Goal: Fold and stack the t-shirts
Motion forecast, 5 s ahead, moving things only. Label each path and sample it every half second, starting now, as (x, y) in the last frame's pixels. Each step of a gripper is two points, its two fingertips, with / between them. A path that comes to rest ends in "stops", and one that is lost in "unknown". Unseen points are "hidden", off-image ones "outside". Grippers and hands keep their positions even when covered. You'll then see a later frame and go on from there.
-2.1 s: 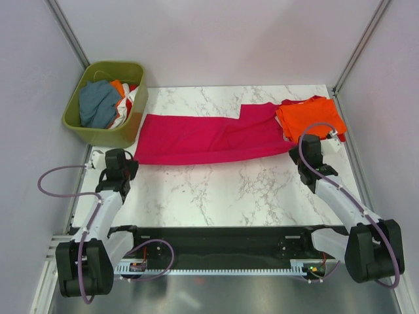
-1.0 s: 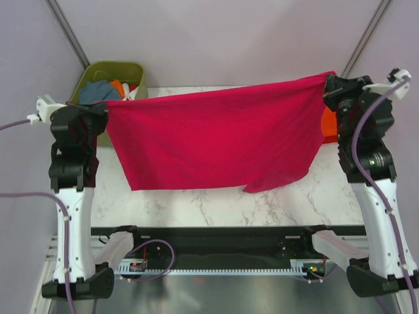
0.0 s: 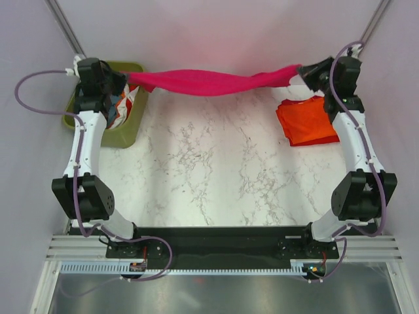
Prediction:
magenta t-shirt: (213, 81) (218, 118) (217, 137) (218, 145) stops
robot's left gripper: (128, 76)/(128, 76) (144, 135)/(144, 135) (138, 160)/(138, 160) (134, 186)/(139, 175) (126, 172)/(136, 156) (133, 166)/(143, 152) (137, 159)/(148, 146) (155, 155)/(167, 144) (162, 136)/(174, 126) (163, 129)/(174, 119) (164, 122)/(175, 114)
robot's right gripper: (299, 69)/(299, 69) (286, 133)/(286, 133) (288, 164)/(288, 164) (291, 170)/(299, 178) (283, 138)/(288, 141) (279, 124)/(282, 126) (288, 123)/(291, 125) (282, 104)/(292, 110) (264, 98)/(272, 102) (268, 100)/(268, 100) (278, 101)/(278, 101)

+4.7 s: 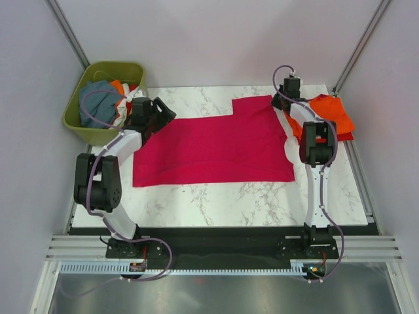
robot's left gripper: (163, 123)/(175, 114) (161, 117)/(172, 108) (157, 109)/(166, 102) (153, 109)/(161, 104) (150, 112)/(159, 108) (152, 111)/(161, 108) (153, 107)/(163, 107) (155, 111)/(162, 111) (157, 112)/(162, 112) (160, 112)/(160, 112) (157, 118)/(157, 118)
robot's right gripper: (273, 103)/(273, 103) (281, 101)/(281, 101) (287, 100)/(287, 100) (284, 99)/(284, 99) (282, 99)/(282, 99) (281, 102)/(281, 102) (281, 102)/(281, 102) (281, 102)/(281, 102) (281, 101)/(281, 101) (281, 100)/(281, 100) (278, 98)/(278, 98)

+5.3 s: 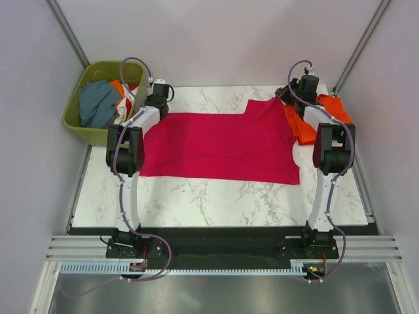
magenta t-shirt: (222, 143) (220, 143) (219, 144) (217, 148) (217, 151) (217, 154) (218, 155) stops
robot's left gripper: (156, 113)/(156, 113) (151, 110)/(151, 110) (149, 113)/(149, 113) (146, 116)/(146, 116) (146, 122)/(146, 122) (146, 126)/(146, 126) (145, 129)/(145, 129) (144, 136)/(144, 136) (141, 145)/(146, 143) (147, 145)/(158, 141) (200, 125)/(208, 124)
robot's right gripper: (277, 93)/(277, 93) (278, 95)/(278, 95) (282, 101)/(282, 101) (285, 112)/(285, 112) (288, 117)/(288, 117) (290, 124)/(290, 124) (291, 128)/(291, 128) (292, 137)/(292, 137) (291, 156)/(294, 159) (283, 140)/(290, 144) (265, 135)/(272, 138)

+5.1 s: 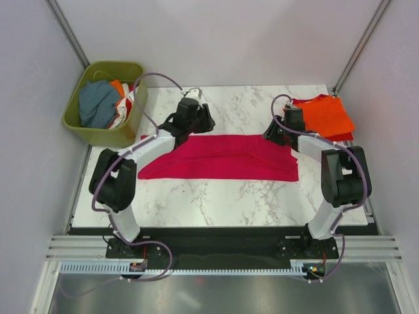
robot's left gripper: (207, 124)/(215, 123) (236, 140)/(241, 140) (238, 146)/(242, 146) (238, 146)/(241, 145) (238, 146)/(241, 145) (238, 146)/(241, 145) (238, 146)/(241, 145) (237, 146)/(241, 145) (233, 138)/(242, 138) (242, 147)/(250, 150) (247, 166)/(255, 170)
robot's right gripper: (263, 136)/(270, 139) (258, 139)/(265, 142) (256, 140)/(262, 142) (252, 147)/(258, 149) (247, 168)/(254, 170) (259, 150)/(268, 152) (270, 153)/(279, 155) (280, 175)/(290, 179) (284, 162)/(293, 165) (288, 166)/(288, 166) (287, 175)/(287, 175)

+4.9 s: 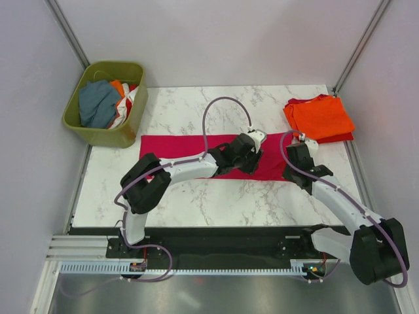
robot's left gripper: (249, 162)/(257, 167) (247, 168)/(254, 174) (247, 168)/(255, 174) (247, 170)/(252, 174) (248, 168)/(248, 169) (240, 171)/(241, 172) (240, 170)/(243, 171) (235, 167)/(242, 170) (243, 168)/(249, 171) (243, 173)/(244, 173) (238, 174)/(238, 174)
robot's right gripper: (287, 174)/(287, 174) (283, 174)/(288, 176) (282, 166)/(289, 168) (287, 166)/(287, 166) (286, 170)/(286, 170) (286, 175)/(286, 175) (282, 181)/(282, 181) (280, 183)/(280, 183) (280, 181)/(283, 183) (283, 172)/(289, 175) (280, 173)/(286, 176)

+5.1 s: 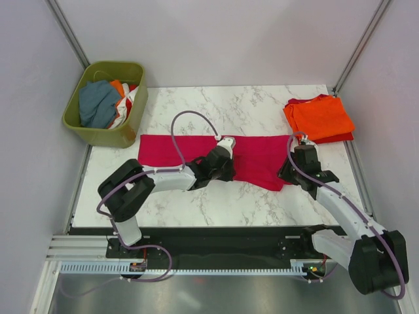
robot's left gripper: (235, 172)/(235, 172) (236, 172)/(241, 173) (244, 169)/(248, 170) (245, 173)/(245, 173) (242, 174)/(242, 174) (235, 172)/(240, 173) (241, 173)/(241, 173) (237, 172)/(237, 172) (216, 173)/(234, 175) (205, 172)/(224, 173) (187, 169)/(207, 167)
robot's right gripper: (277, 173)/(283, 176) (270, 185)/(274, 186) (270, 184)/(274, 185) (273, 184)/(276, 186) (274, 183)/(277, 184) (273, 181)/(277, 183) (273, 181)/(277, 183) (273, 181)/(277, 183) (276, 183)/(281, 186) stops

